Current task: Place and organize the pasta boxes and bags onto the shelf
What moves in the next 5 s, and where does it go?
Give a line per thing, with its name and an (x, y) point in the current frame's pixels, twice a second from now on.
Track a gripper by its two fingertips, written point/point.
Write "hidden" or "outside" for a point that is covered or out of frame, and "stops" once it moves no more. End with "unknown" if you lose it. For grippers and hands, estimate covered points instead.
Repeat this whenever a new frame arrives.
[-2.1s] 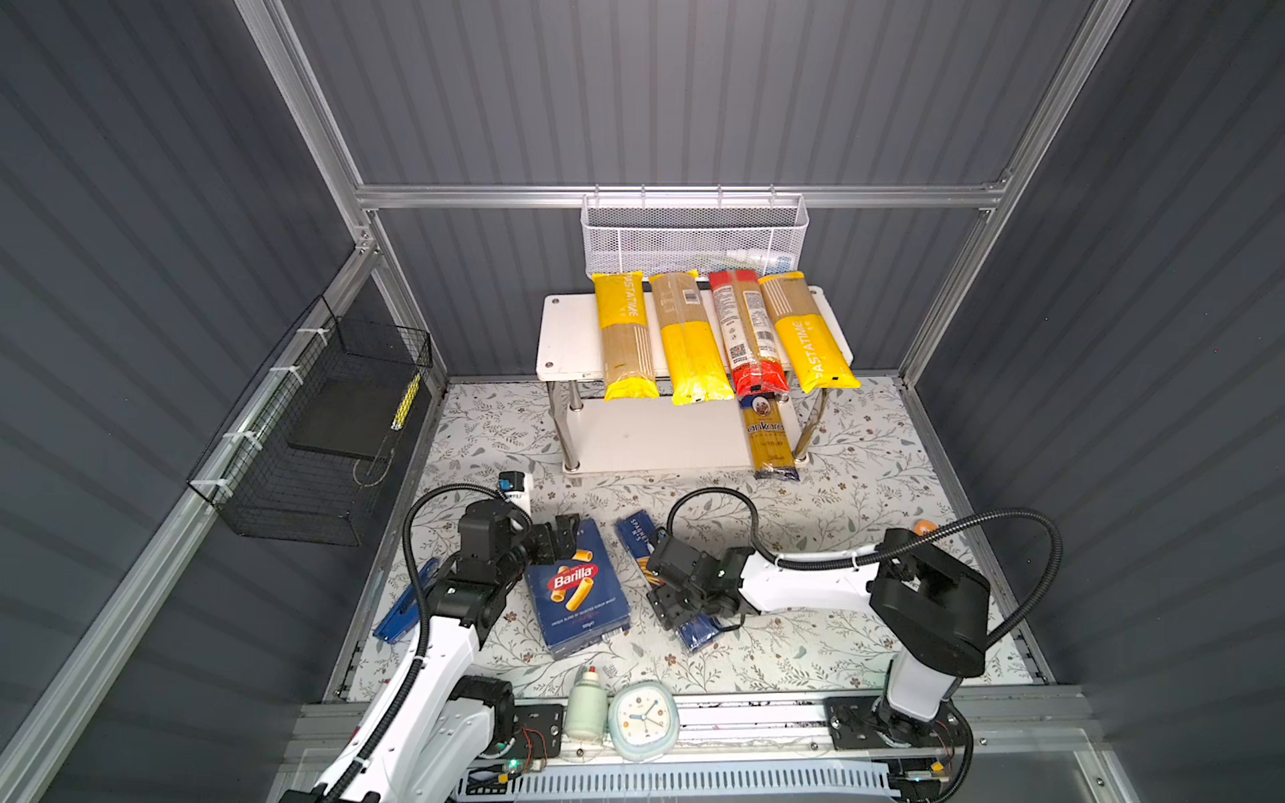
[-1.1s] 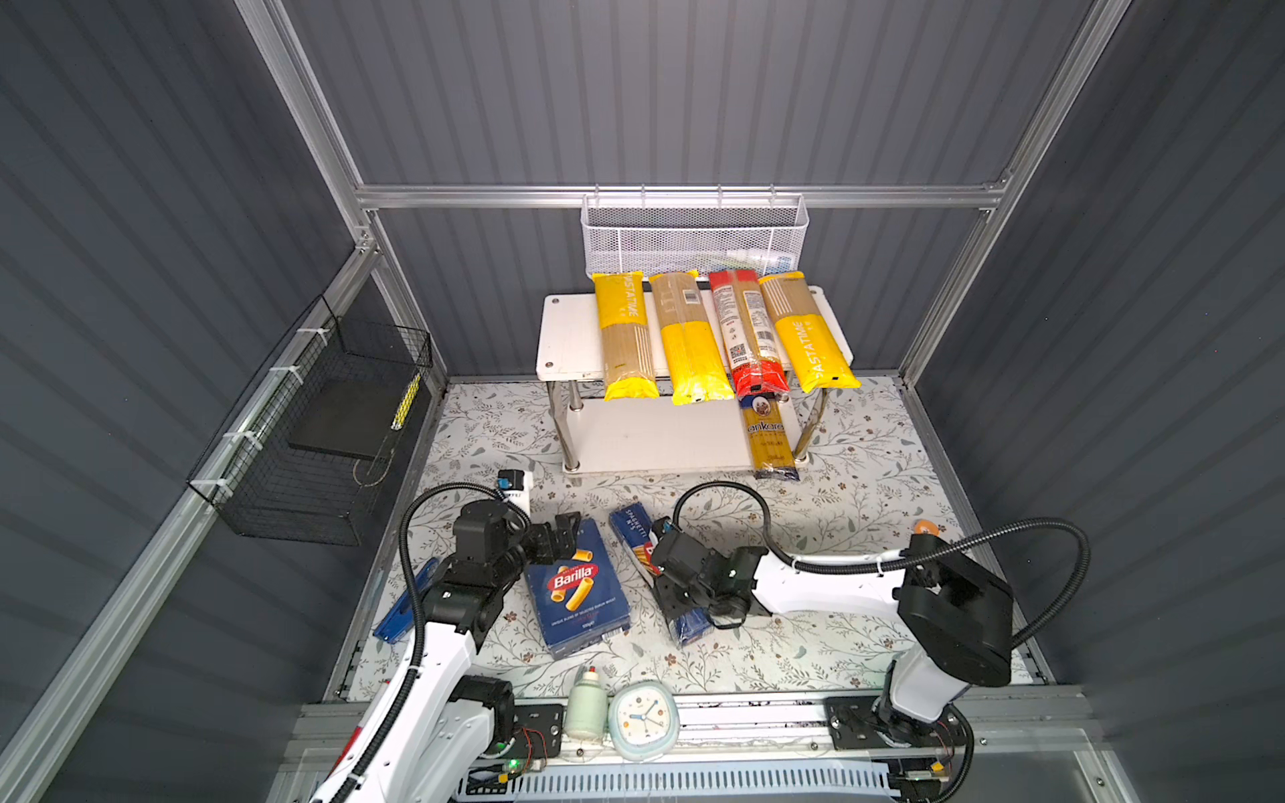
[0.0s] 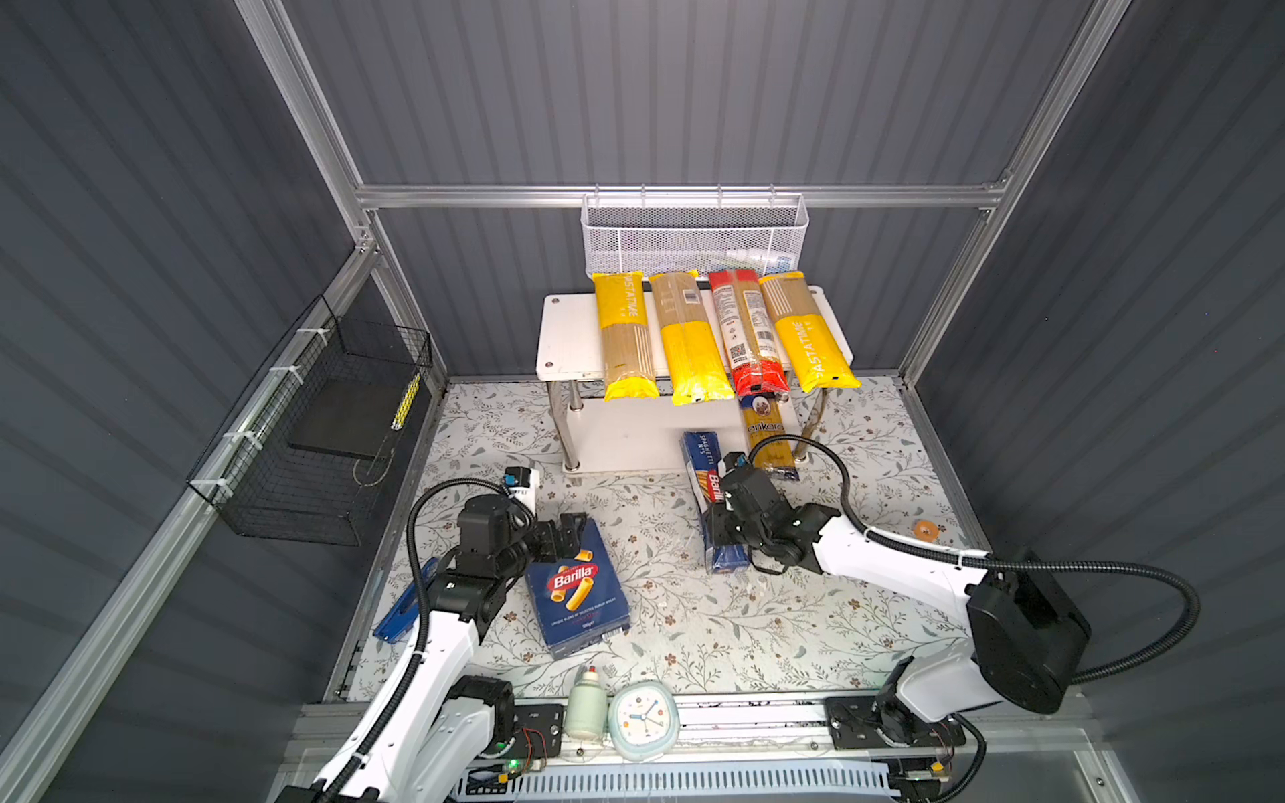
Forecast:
narrow blue spaghetti box: (713, 500) (717, 478) (724, 460) (730, 442) (729, 434) stops
robot's right gripper: (704, 517)/(720, 516) (708, 495)/(724, 495) (717, 466)/(733, 467) (721, 454)/(736, 455) (719, 448)/(734, 449) (719, 447)/(737, 449) (712, 438)/(740, 442) (726, 464)/(754, 471) (727, 497)/(755, 502) (703, 503)/(731, 507) (697, 497)/(724, 502)

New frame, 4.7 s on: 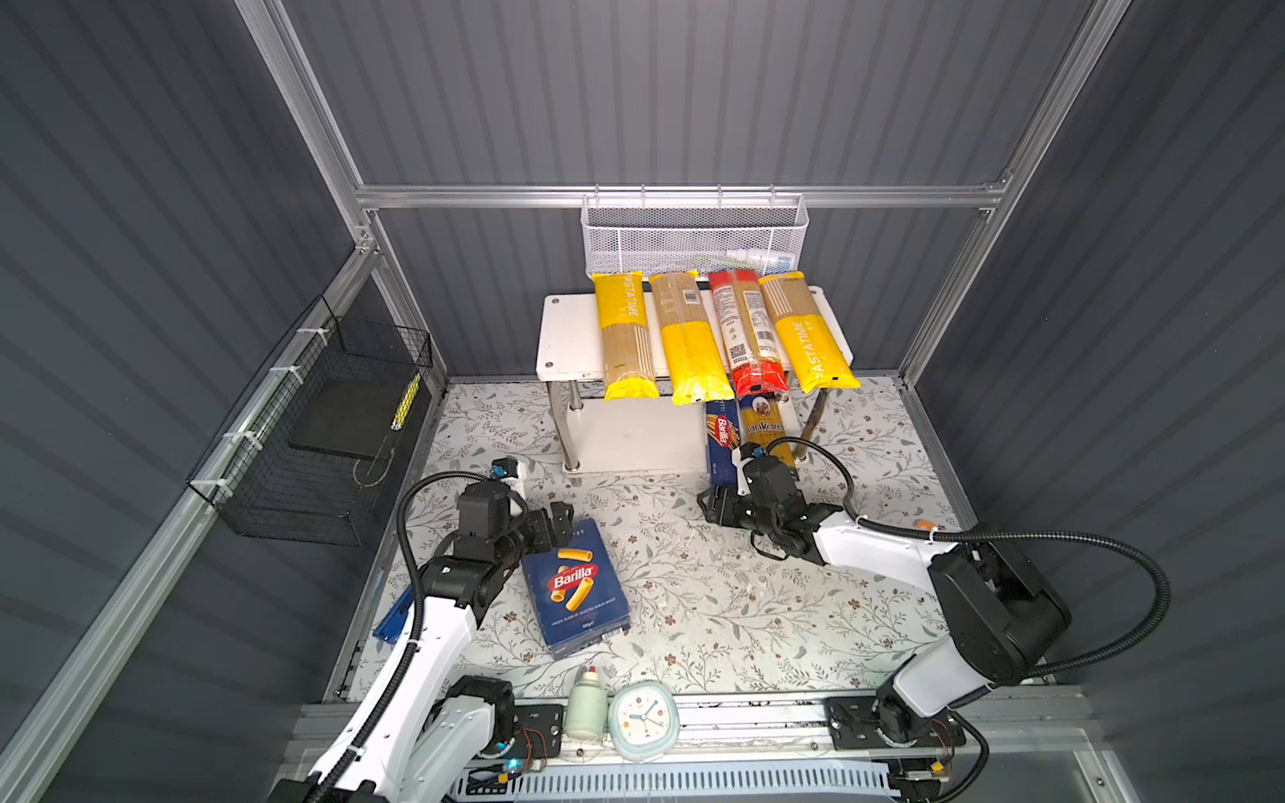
wide blue Barilla pasta box: (576, 588) (576, 588) (576, 588) (579, 587) (591, 583) (612, 576) (632, 570) (632, 570) (633, 570) (635, 565) (628, 556)
robot's left gripper: (520, 517)/(570, 509) (514, 525)/(564, 514) (503, 549)/(550, 526) (521, 584)/(560, 552) (538, 598)/(573, 565) (570, 607)/(608, 583) (575, 582)/(624, 570) (562, 509)/(607, 500) (583, 515)/(624, 513) (582, 536)/(622, 536) (580, 567)/(618, 563)
robot's right gripper: (698, 499)/(726, 503) (699, 492)/(727, 497) (694, 496)/(722, 497) (657, 559)/(685, 550) (647, 556)/(674, 550) (657, 542)/(681, 542) (679, 574)/(706, 577) (668, 604)/(697, 607) (657, 603)/(687, 606) (659, 572)/(688, 582) (651, 520)/(679, 530)

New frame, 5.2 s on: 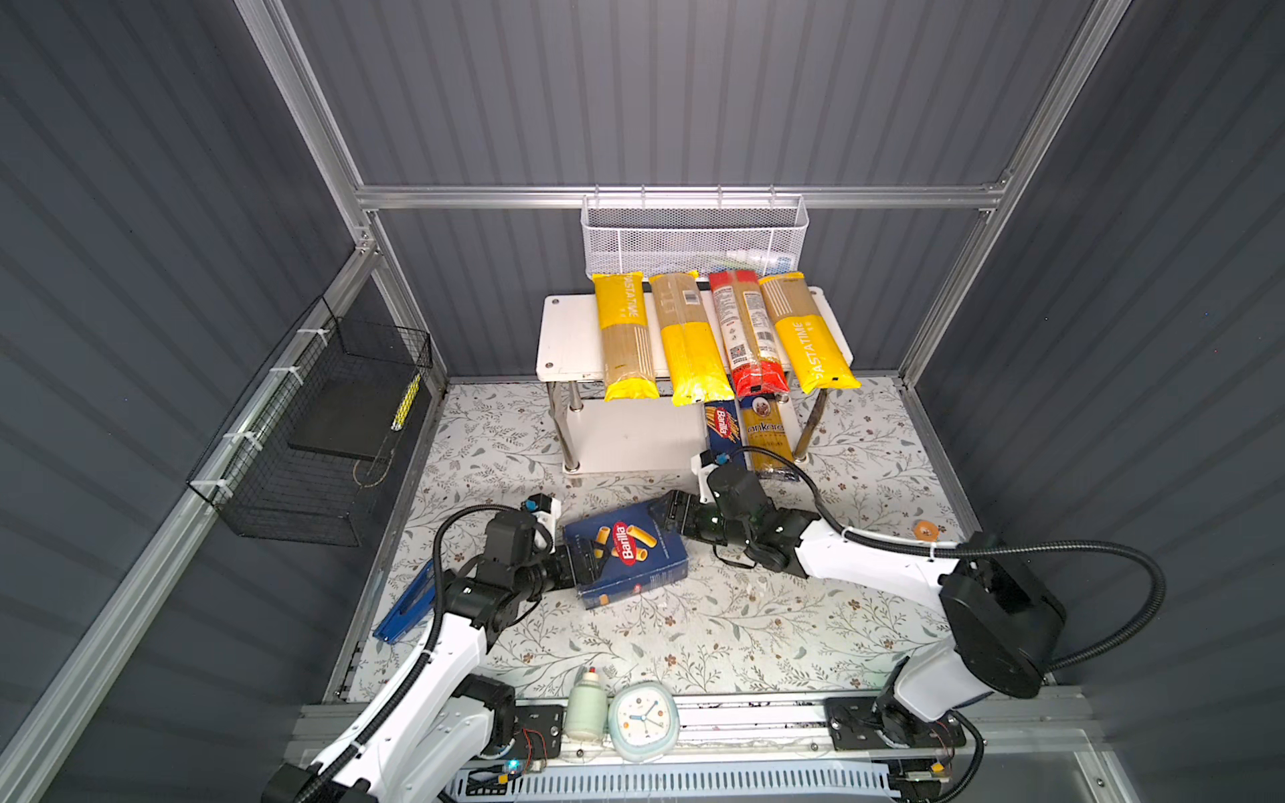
wide blue Barilla pasta box: (624, 552) (624, 552) (624, 552) (624, 552) (624, 552) (625, 552) (628, 549) (628, 544) (632, 537) (636, 528) (640, 514)
robot's left gripper: (566, 559)/(608, 551) (561, 554)/(604, 540) (566, 564)/(607, 552) (574, 568)/(613, 558) (567, 571)/(608, 560) (574, 564)/(613, 555) (580, 563)/(618, 556) (580, 550)/(619, 543) (586, 539)/(625, 533) (589, 526)/(629, 520) (592, 508)/(632, 503)
robot's right gripper: (648, 508)/(676, 517) (672, 533)/(703, 534) (659, 543)/(687, 540) (652, 545)/(679, 542) (653, 548)/(679, 545) (653, 547)/(679, 544) (652, 547)/(676, 545) (650, 544)/(674, 544) (653, 533)/(678, 533) (659, 525)/(684, 525) (660, 519)/(687, 517)

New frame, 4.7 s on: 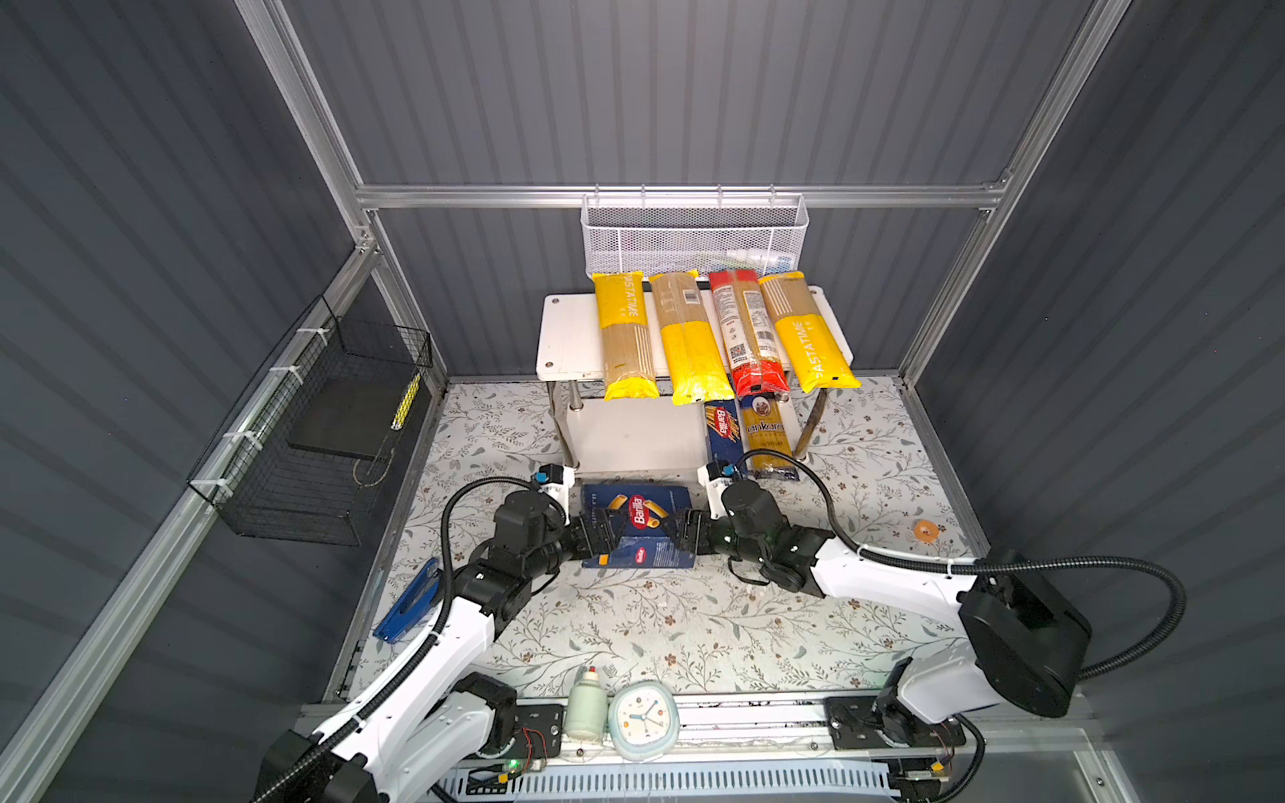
wide blue Barilla pasta box: (639, 524) (642, 507) (643, 493) (645, 480) (648, 471) (650, 462) (652, 457) (651, 446) stops
robot's left gripper: (590, 521)/(629, 516) (593, 505)/(633, 500) (597, 485)/(638, 481) (598, 478)/(640, 475) (602, 474)/(644, 472) (606, 466)/(648, 464) (606, 458)/(649, 457) (603, 446)/(647, 443) (598, 447)/(643, 445) (587, 434)/(634, 432) (569, 468)/(618, 465)
robot's right gripper: (659, 524)/(685, 524) (661, 508)/(688, 507) (664, 482)/(691, 481) (664, 478)/(692, 477) (663, 461)/(691, 458) (663, 454)/(692, 451) (664, 454)/(691, 453) (662, 443)/(688, 445) (665, 438)/(691, 441) (675, 439)/(700, 441) (651, 486)/(677, 481)

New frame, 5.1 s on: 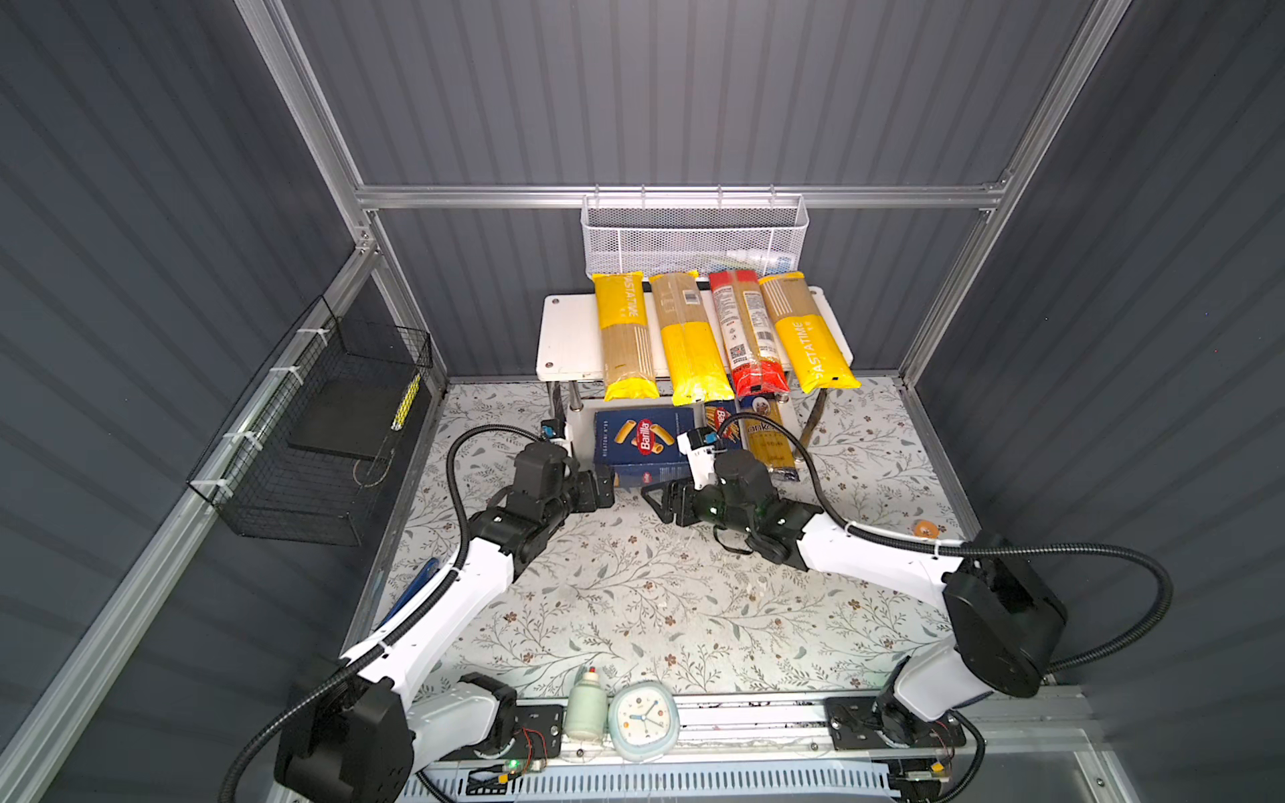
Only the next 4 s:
robot's left gripper: (561, 476)/(611, 472) (514, 510)/(565, 495) (512, 524)/(563, 509) (517, 526)/(566, 511) (518, 530)/(568, 516) (518, 525)/(568, 511) (488, 514)/(536, 495) (476, 499)/(524, 487) (497, 492)/(543, 488)
robot's right gripper: (642, 492)/(667, 486) (605, 481)/(630, 475) (606, 481)/(631, 474) (611, 487)/(635, 481) (614, 484)/(638, 478) (609, 472)/(634, 467) (683, 502)/(711, 496) (840, 478)/(883, 494) (845, 491)/(892, 503)

